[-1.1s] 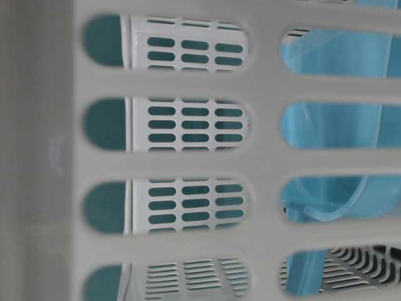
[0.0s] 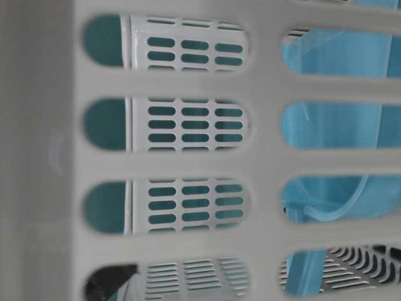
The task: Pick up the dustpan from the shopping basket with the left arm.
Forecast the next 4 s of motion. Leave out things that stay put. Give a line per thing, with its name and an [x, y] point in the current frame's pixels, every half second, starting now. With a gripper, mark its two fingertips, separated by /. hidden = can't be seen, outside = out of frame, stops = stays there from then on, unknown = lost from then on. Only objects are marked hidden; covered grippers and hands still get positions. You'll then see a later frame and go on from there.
blue plastic dustpan: [347, 130] [347, 130] [347, 130] [279, 134] [195, 139] hidden [48, 108] stops
black robot gripper: [140, 272]/[128, 300] [217, 233]/[231, 276] [295, 221]/[346, 260] [264, 220]/[296, 245] [207, 219]/[204, 230] outside outside outside outside

